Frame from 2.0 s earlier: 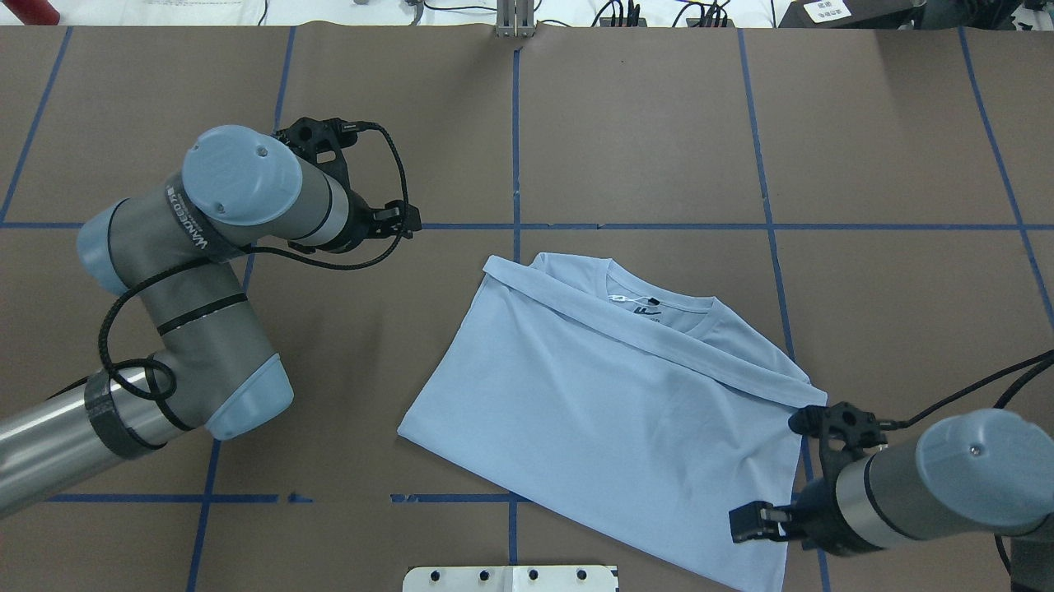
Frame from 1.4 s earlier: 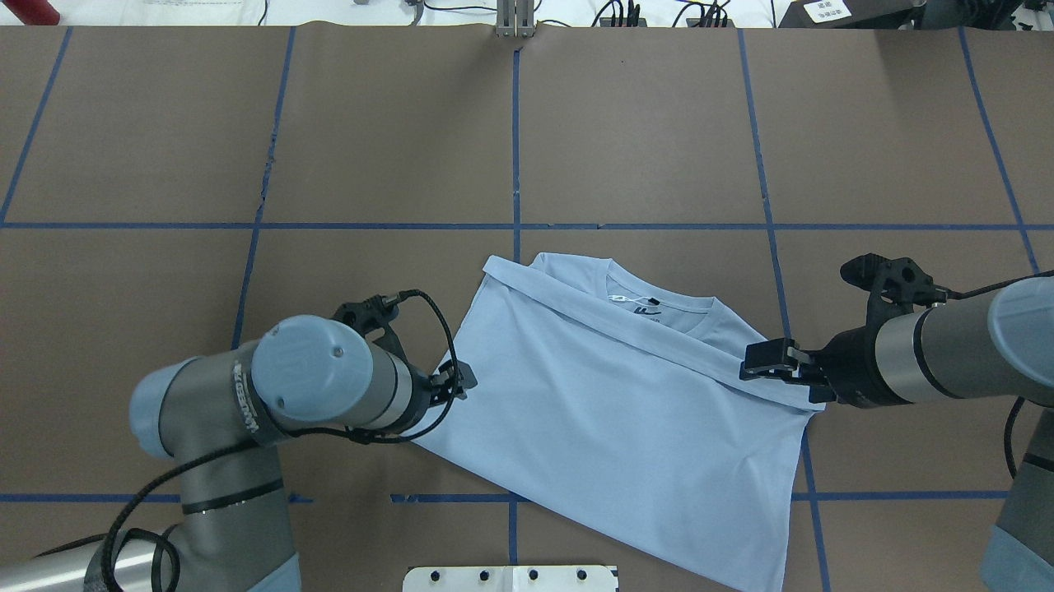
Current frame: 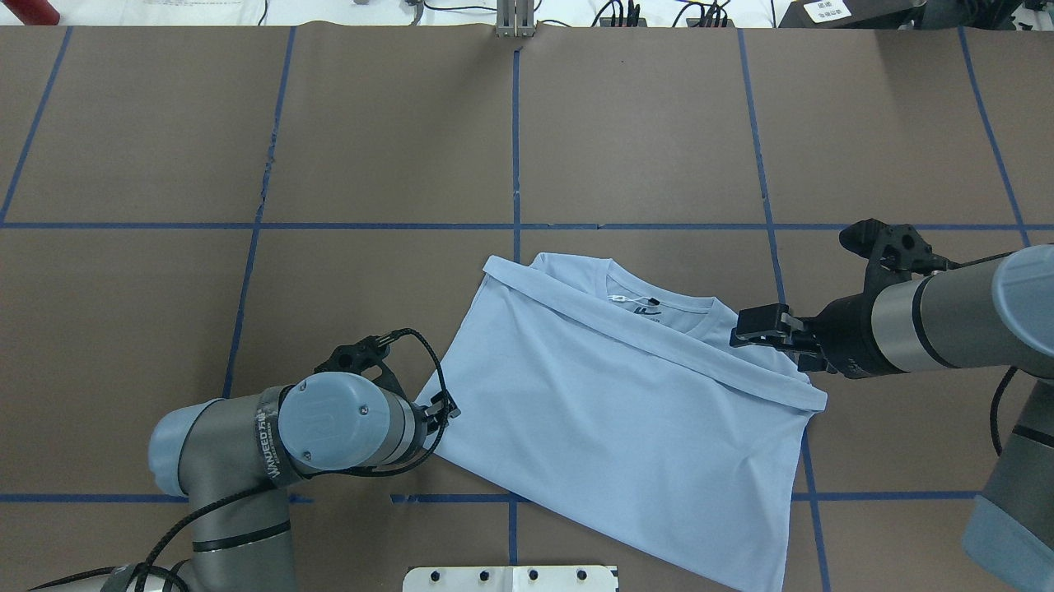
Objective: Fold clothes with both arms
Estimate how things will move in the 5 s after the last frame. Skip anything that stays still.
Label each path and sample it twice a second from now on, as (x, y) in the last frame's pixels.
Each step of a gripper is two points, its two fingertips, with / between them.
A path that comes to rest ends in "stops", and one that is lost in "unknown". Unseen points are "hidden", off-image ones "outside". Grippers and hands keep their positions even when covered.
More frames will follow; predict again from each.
light blue T-shirt: (621, 409) (621, 409) (621, 409) (621, 405) (601, 384) (545, 333) (516, 295) (507, 275) stops
robot's left gripper: (397, 447)/(443, 419) (410, 438)/(431, 425) (421, 430)/(422, 430) (411, 405)/(412, 405) (405, 318)/(406, 318) (390, 198)/(390, 198) (406, 132)/(406, 132) (410, 116)/(411, 115) (385, 116)/(420, 104) (348, 134)/(403, 122) (318, 153)/(377, 143)
robot's right gripper: (733, 339)/(795, 362) (733, 338)/(795, 362) (732, 338)/(794, 361) (732, 337)/(794, 361) (733, 338)/(795, 361) (732, 337)/(794, 361) (732, 337)/(793, 361) (727, 337)/(789, 360) (698, 320)/(759, 342) (636, 305)/(701, 317) (570, 318)/(634, 320)

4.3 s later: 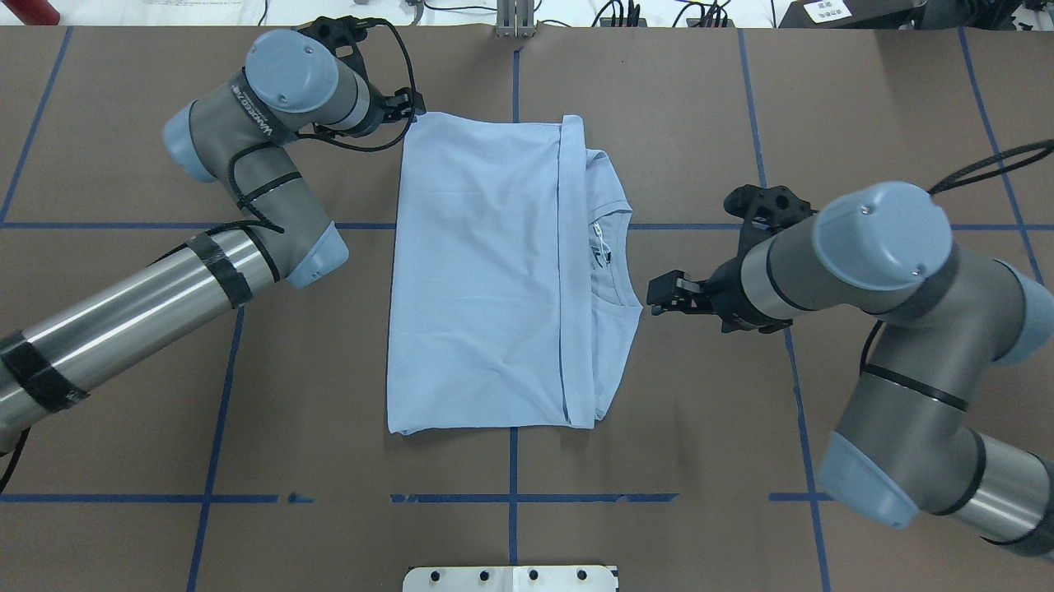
robot's left gripper: (358, 130)/(411, 116) (324, 148)/(382, 138) (316, 158)/(374, 148) (316, 162)/(375, 153) (317, 163)/(375, 154) (318, 163)/(376, 154) (320, 166)/(379, 157) (331, 176)/(389, 166) stops
robot's right gripper: (657, 308)/(721, 324) (587, 310)/(652, 315) (549, 335)/(612, 332) (544, 335)/(604, 328) (549, 336)/(609, 329) (564, 340)/(622, 332) (583, 332)/(642, 321) (613, 317)/(671, 304) (636, 308)/(695, 294) (602, 290)/(663, 274) (574, 286)/(632, 270)

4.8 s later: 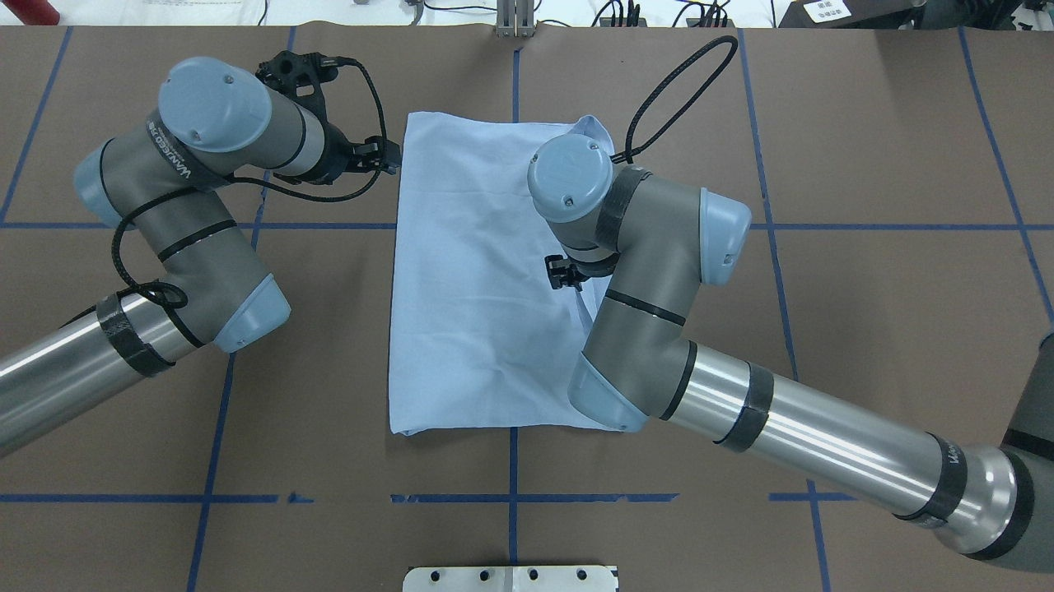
robot's right gripper: (582, 285)/(641, 269) (574, 290)/(631, 274) (580, 295)/(636, 279) (582, 297)/(638, 281) (599, 283)/(655, 267) (624, 276)/(680, 260) (611, 251)/(671, 237) (574, 224)/(631, 209) (569, 208)/(623, 193) (588, 195)/(641, 179) (616, 179)/(669, 162)

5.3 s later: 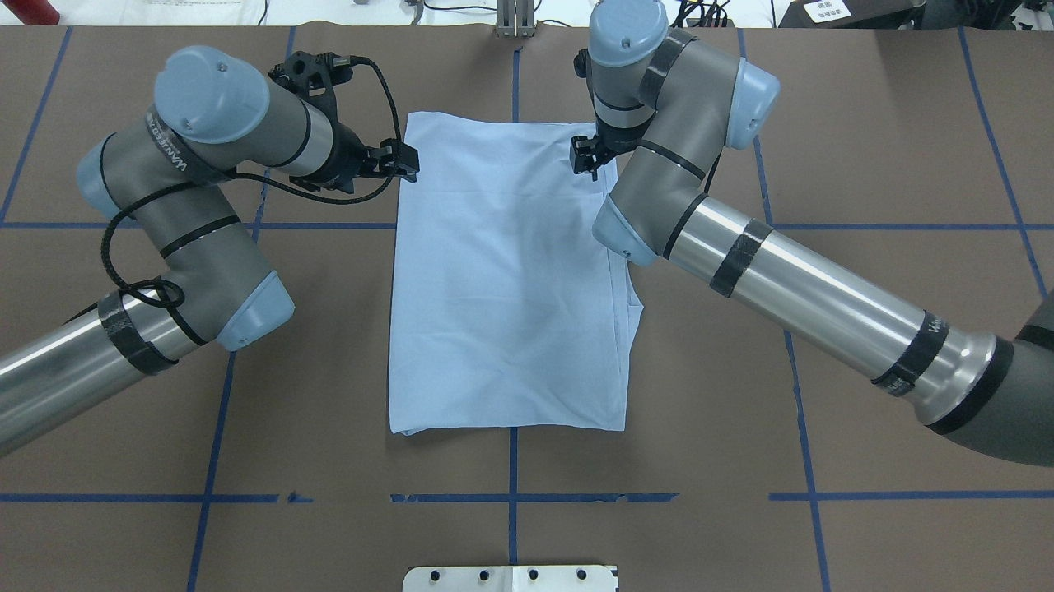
robot's left gripper: (354, 186)/(411, 176) (346, 283)/(403, 260) (373, 406)/(426, 368) (384, 450)/(436, 409) (378, 441)/(426, 403) (382, 441)/(425, 407) (388, 437)/(424, 409) (398, 428)/(416, 414) (410, 422)/(411, 421) (416, 424)/(417, 423) (419, 424)/(420, 423)
robot's right gripper: (598, 176)/(653, 160) (610, 210)/(671, 200) (624, 263)/(689, 261) (623, 273)/(688, 272) (623, 274)/(688, 273) (625, 274)/(690, 273) (625, 274)/(691, 274) (626, 273)/(691, 273) (626, 276)/(692, 277) (596, 322)/(661, 341) (578, 379)/(640, 403)

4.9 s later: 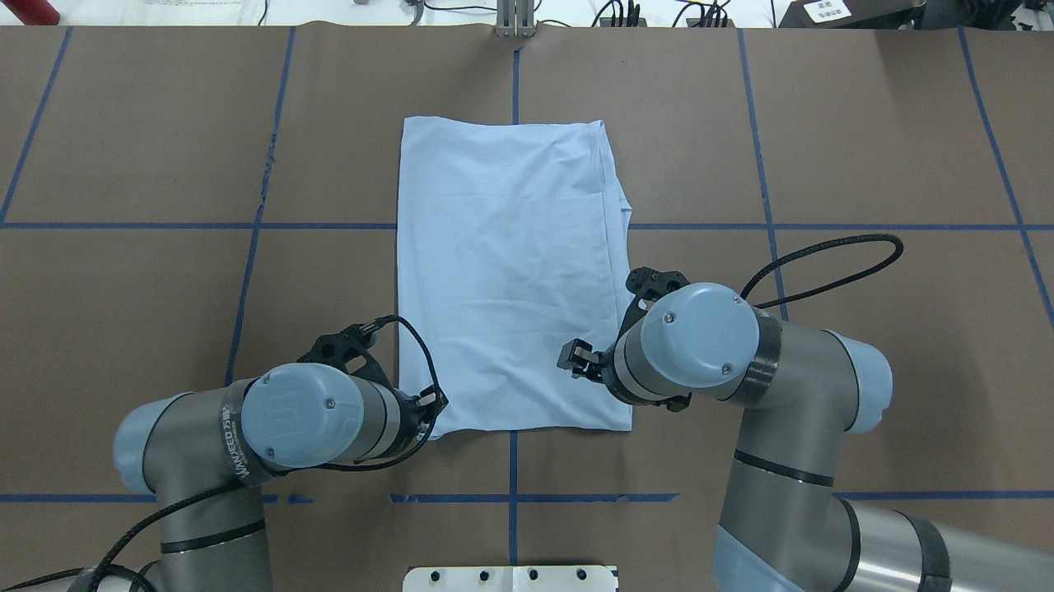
light blue T-shirt: (514, 276) (514, 276) (514, 276) (514, 276) (514, 276) (514, 276) (514, 276) (515, 291) (518, 336) (520, 333) (522, 306)
robot's left gripper: (419, 424)/(420, 423) (422, 424)/(423, 423) (422, 424)/(424, 423) (423, 424)/(424, 423) (423, 424)/(424, 423) (427, 423)/(428, 422) (429, 423)/(430, 422) (427, 431)/(428, 430) (407, 496)/(409, 495) (402, 475)/(404, 474) (404, 315)/(406, 314)
robot's right gripper: (578, 371)/(640, 395) (584, 393)/(645, 415) (585, 394)/(645, 414) (583, 395)/(641, 415) (584, 398)/(631, 414) (592, 396)/(606, 401) (595, 390)/(599, 391) (596, 397)/(600, 398) (617, 446)/(622, 447) (608, 406)/(612, 408) (590, 280)/(594, 282)

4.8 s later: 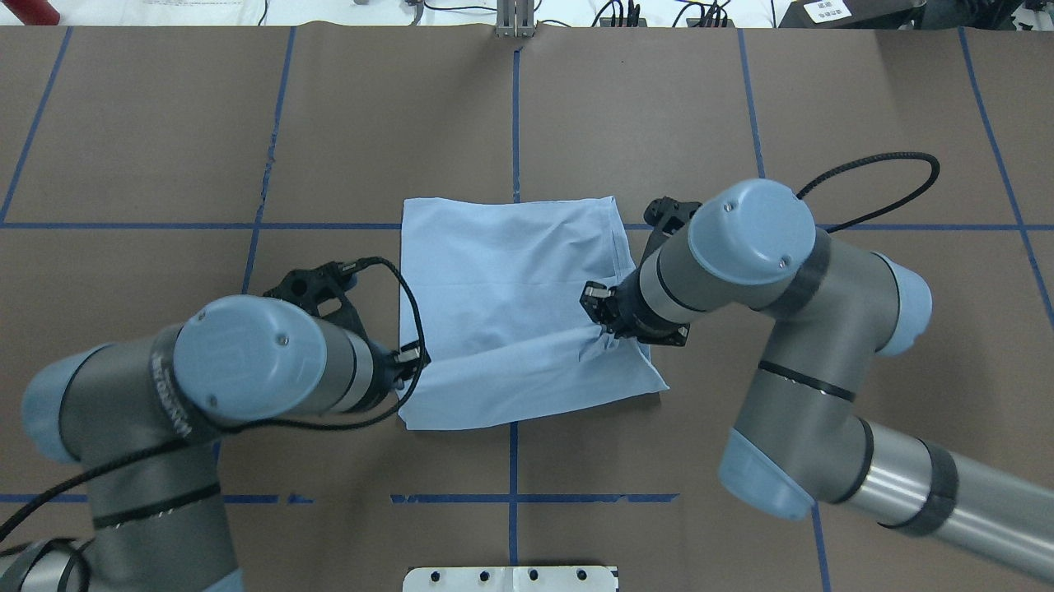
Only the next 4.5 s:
light blue T-shirt: (522, 312) (523, 298) (523, 284) (524, 269) stops
robot's left gripper: (397, 386)/(399, 385) (410, 271)/(412, 270) (408, 197)/(417, 193) (363, 154)/(408, 135) (315, 151)/(371, 136) (288, 152)/(346, 139) (285, 152)/(343, 138) (280, 156)/(338, 143) (200, 135)/(260, 133) outside/(14, 125)
robot's right gripper: (604, 335)/(609, 337) (583, 250)/(587, 252) (588, 204)/(596, 208) (582, 154)/(627, 179) (561, 158)/(614, 184) (534, 239)/(593, 244) (536, 227)/(592, 226) (554, 184)/(610, 183) (651, 123)/(710, 121) (917, 120)/(980, 114)

